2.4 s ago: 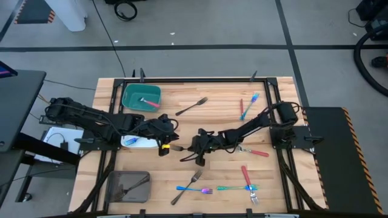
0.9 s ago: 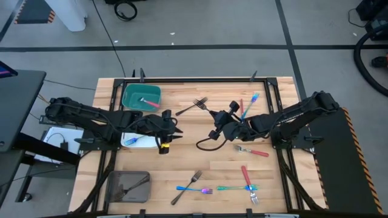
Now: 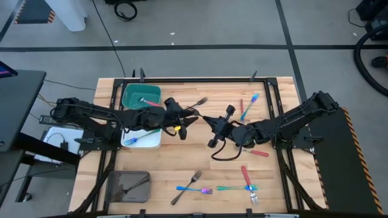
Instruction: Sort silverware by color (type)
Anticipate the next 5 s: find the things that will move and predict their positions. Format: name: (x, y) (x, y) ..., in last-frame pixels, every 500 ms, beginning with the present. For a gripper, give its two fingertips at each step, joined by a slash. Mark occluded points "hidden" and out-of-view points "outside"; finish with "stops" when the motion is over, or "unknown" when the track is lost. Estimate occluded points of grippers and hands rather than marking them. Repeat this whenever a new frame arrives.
dark metal fork: (202, 116) (202, 118) (202, 120) (201, 121) (184, 139) (150, 162) (130, 170) (116, 178) hidden hidden hidden
robot's left gripper: (196, 113)/(198, 117) (199, 114)/(200, 118) (200, 116)/(200, 117) (200, 119)/(200, 120) (183, 134)/(183, 135) (152, 158)/(152, 159) (133, 169)/(133, 170) (125, 167)/(125, 168) (126, 170)/(126, 171) (130, 175)/(130, 176) (132, 175)/(132, 177)
robot's right gripper: (204, 117)/(204, 117) (203, 119)/(203, 118) (202, 120)/(202, 119) (200, 124)/(201, 121) (200, 127)/(201, 123) (200, 124)/(201, 120) (200, 119)/(202, 115) stops

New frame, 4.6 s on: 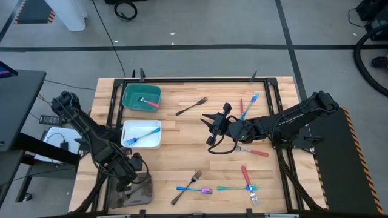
robot's left gripper: (132, 175)/(132, 176) (133, 175)/(133, 179) (136, 174)/(136, 179) (145, 166)/(144, 171) (156, 160)/(154, 165) (162, 153)/(161, 159) (168, 153)/(167, 159) (170, 149)/(169, 154) stops
robot's right gripper: (200, 118)/(202, 115) (200, 117)/(203, 113) (201, 117)/(203, 114) (201, 139)/(201, 135) (216, 137)/(217, 134) (237, 144)/(238, 141) (245, 148)/(246, 145) (249, 151)/(250, 148) (248, 150)/(249, 147) (249, 157)/(250, 154) (248, 155)/(249, 152)

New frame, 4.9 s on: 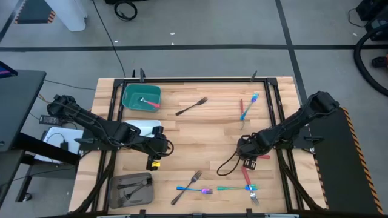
red-handled fork: (253, 156) (253, 159) (235, 143) (217, 127) (204, 119) (204, 123) (202, 122) (200, 115) (196, 114) (177, 110) (156, 104)
robot's left gripper: (170, 149)/(169, 154) (170, 149)/(169, 154) (173, 139)/(173, 144) (181, 129)/(182, 134) (196, 122)/(196, 127) (201, 122)/(201, 127) (201, 119)/(201, 125) (201, 107)/(201, 111) (201, 105)/(201, 105) (189, 100)/(189, 100) (159, 89)/(159, 89)
robot's right gripper: (248, 156)/(249, 153) (247, 151)/(248, 151) (235, 143)/(236, 142) (216, 122)/(216, 121) (202, 118)/(202, 117) (205, 124)/(206, 123) (203, 120)/(204, 119) (201, 115)/(201, 114) (197, 116)/(198, 115) (198, 120)/(198, 118) (199, 127)/(200, 125)

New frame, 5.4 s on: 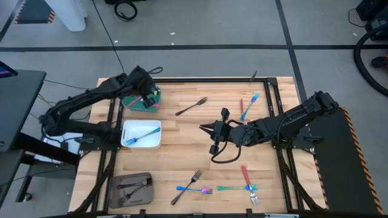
robot's left gripper: (151, 89)/(151, 89) (149, 92)/(149, 93) (149, 90)/(150, 92) (157, 101)/(158, 103) (169, 125)/(169, 128) (167, 147)/(168, 150) (175, 165)/(175, 168) (187, 175)/(188, 178) (190, 182)/(191, 186) stops
robot's right gripper: (200, 128)/(200, 126) (200, 128)/(201, 126) (200, 128)/(201, 126) (201, 129)/(202, 128) (203, 136)/(204, 134) (203, 137)/(204, 135) (204, 142)/(205, 140) (208, 152)/(208, 150) (213, 163)/(213, 161) stops

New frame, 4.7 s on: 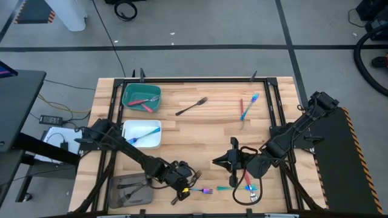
dark metal fork: (187, 187) (186, 187) (185, 181) (183, 175) (180, 175) (167, 177) (144, 184) (136, 183) (135, 186) hidden (135, 190)
robot's left gripper: (188, 182)/(189, 186) (188, 182)/(190, 186) (185, 174)/(186, 177) (186, 170)/(186, 171) (187, 172)/(187, 173) (172, 176)/(172, 176) (144, 191)/(144, 191) (140, 185)/(140, 185) (138, 181)/(140, 184) (144, 170)/(145, 174) (154, 144)/(156, 148)
robot's right gripper: (213, 163)/(213, 161) (213, 163)/(213, 161) (213, 163)/(213, 161) (213, 163)/(213, 161) (213, 163)/(213, 161) (213, 163)/(213, 161) (213, 163)/(213, 161) (213, 163)/(213, 161) (208, 155)/(208, 153) (206, 143)/(206, 142) (213, 125)/(213, 124)

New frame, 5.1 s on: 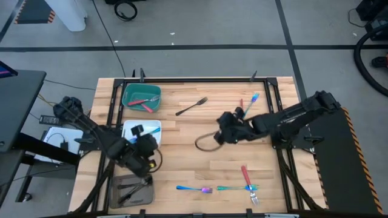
red-handled fork: (242, 113) hidden (242, 113) (242, 113) (242, 113) (242, 113) (243, 113) (244, 111) (228, 108) (219, 109) (216, 116)
robot's left gripper: (155, 141)/(157, 145) (156, 124)/(157, 128) (150, 103)/(152, 106) (150, 100)/(151, 103) (151, 100)/(152, 104) (151, 100)/(153, 104) (152, 101)/(154, 105) (152, 101)/(154, 105) (163, 109)/(165, 113) (193, 110)/(193, 113) (202, 115)/(201, 119)
robot's right gripper: (216, 121)/(217, 120) (225, 108)/(226, 107) (232, 106)/(232, 105) (236, 105)/(237, 104) (241, 108)/(245, 107) (241, 113)/(244, 112) (243, 109)/(246, 109) (241, 108)/(242, 108) (221, 108)/(222, 107) (219, 104)/(220, 103) (209, 116)/(209, 115)

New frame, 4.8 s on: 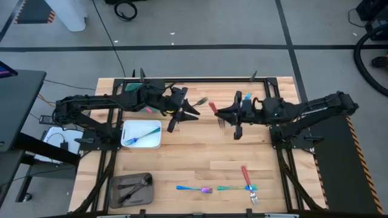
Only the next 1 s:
red-handled fork: (217, 115) (213, 117) (209, 119)
robot's right gripper: (215, 114)/(215, 112) (203, 118)/(204, 117) (206, 116)/(206, 114)

